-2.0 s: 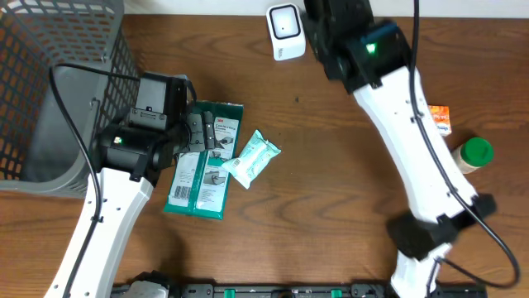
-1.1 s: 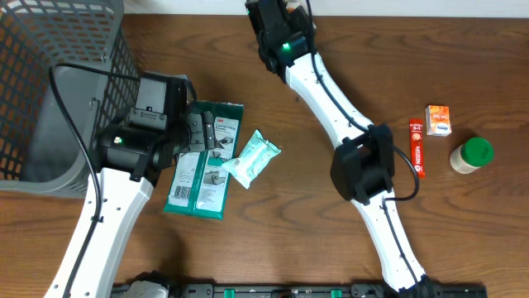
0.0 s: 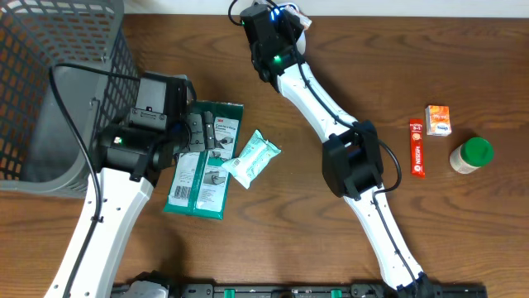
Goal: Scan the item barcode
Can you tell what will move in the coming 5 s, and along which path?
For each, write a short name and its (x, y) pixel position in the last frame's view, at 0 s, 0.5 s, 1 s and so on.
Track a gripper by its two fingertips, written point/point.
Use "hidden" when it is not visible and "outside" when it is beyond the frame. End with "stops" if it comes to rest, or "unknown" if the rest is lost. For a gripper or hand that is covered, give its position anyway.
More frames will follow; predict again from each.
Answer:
small orange box: (293, 17) (294, 37) hidden (398, 84) (416, 120) (434, 157) (438, 164) stops
robot's right gripper: (298, 19)/(298, 19) (296, 33)/(296, 33) (363, 37)/(363, 37) (407, 84)/(407, 84) (414, 141)/(414, 141) (401, 154)/(442, 154) (370, 144)/(407, 149) (347, 138)/(380, 144) stops

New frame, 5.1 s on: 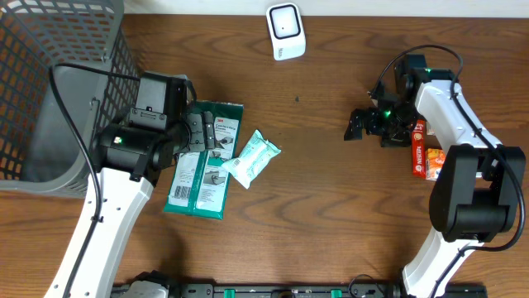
mint green wipes packet: (251, 158) (251, 158) (251, 158) (251, 158) (251, 158) (251, 158) (251, 158) (270, 155) (303, 151) stops
robot's right gripper: (347, 137)/(380, 144) (347, 137)/(380, 144) (347, 137)/(380, 144) (345, 132)/(377, 139) (320, 124)/(321, 125) (246, 142)/(264, 148) (249, 151)/(266, 158) (257, 153)/(267, 156) (304, 143)/(315, 146) (305, 133)/(334, 143) (298, 153)/(323, 164)

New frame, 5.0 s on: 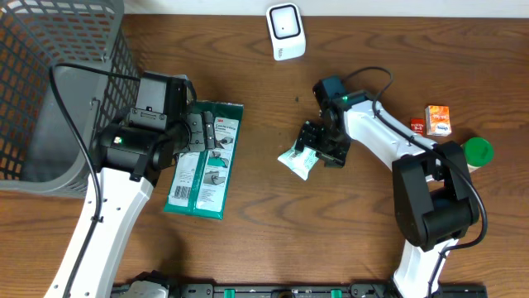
mint green wipes packet: (307, 150) (303, 149) (300, 149) (299, 149) (296, 149) (300, 148) (305, 148) (302, 148) (306, 142) (314, 140) (313, 159)
robot's right gripper: (298, 153)/(323, 164) (288, 149)/(314, 159) (300, 141)/(324, 151) (303, 147)/(316, 154) (304, 148)/(313, 153) (305, 147)/(305, 148) (312, 138)/(324, 142) (309, 148)/(325, 154) (314, 143)/(314, 143) (320, 143)/(320, 143) (318, 156)/(318, 156)

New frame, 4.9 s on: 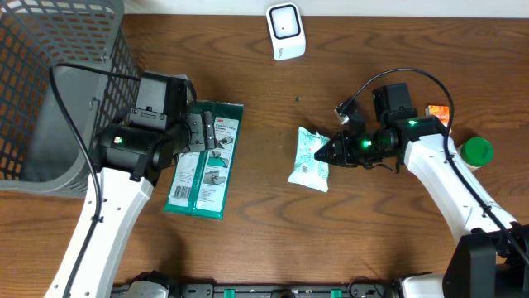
mint green wipes packet: (312, 159) (318, 156) (329, 141) (339, 116) (346, 76) (343, 2) (298, 3) (287, 5) (281, 9) (284, 16) (284, 19)
robot's right gripper: (317, 156)/(317, 156) (325, 159)/(325, 159) (346, 140)/(346, 140) (332, 122)/(332, 122) (363, 68)/(363, 68) outside outside outside (278, 5)/(278, 5) (283, 15)/(283, 15) (283, 17)/(283, 17)

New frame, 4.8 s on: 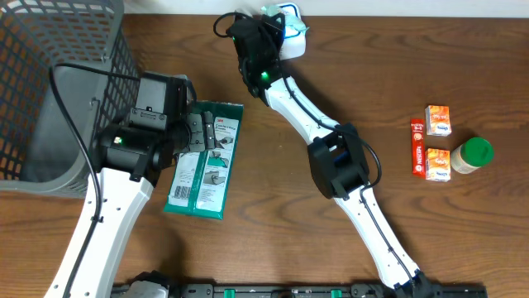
mint green wipes packet: (285, 21) (282, 16) (279, 12) (281, 12) (296, 13) (345, 61) (378, 117) (398, 138) (414, 136) (401, 132) (396, 131)
robot's right gripper: (283, 17)/(283, 17) (282, 3)/(282, 3) (282, 7)/(282, 7) (285, 7)/(285, 7) (292, 1)/(292, 1) (363, 66)/(363, 66) (381, 120)/(381, 120) (372, 134)/(408, 135) (383, 126)/(421, 126) (385, 125)/(424, 125) (374, 107)/(389, 109)

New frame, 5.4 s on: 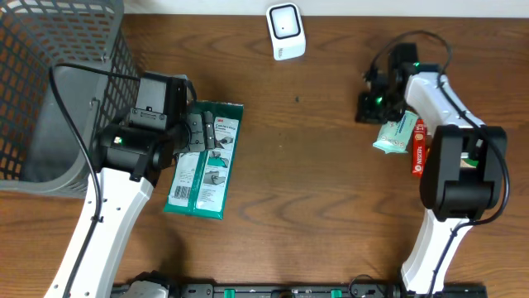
mint green wipes packet: (396, 131) (407, 131) stops
robot's left gripper: (170, 128)/(209, 126) (170, 128)/(209, 126) (170, 128)/(209, 126) (170, 128)/(209, 126) (170, 128)/(209, 126) (170, 128)/(209, 126) (170, 128)/(209, 126) (133, 109)/(174, 102) (52, 125)/(94, 103) stops
robot's right gripper: (359, 121)/(362, 122) (383, 135)/(388, 136) (324, 108)/(344, 121) (254, 134)/(283, 137) (226, 160)/(259, 153) (214, 173)/(247, 163) stops

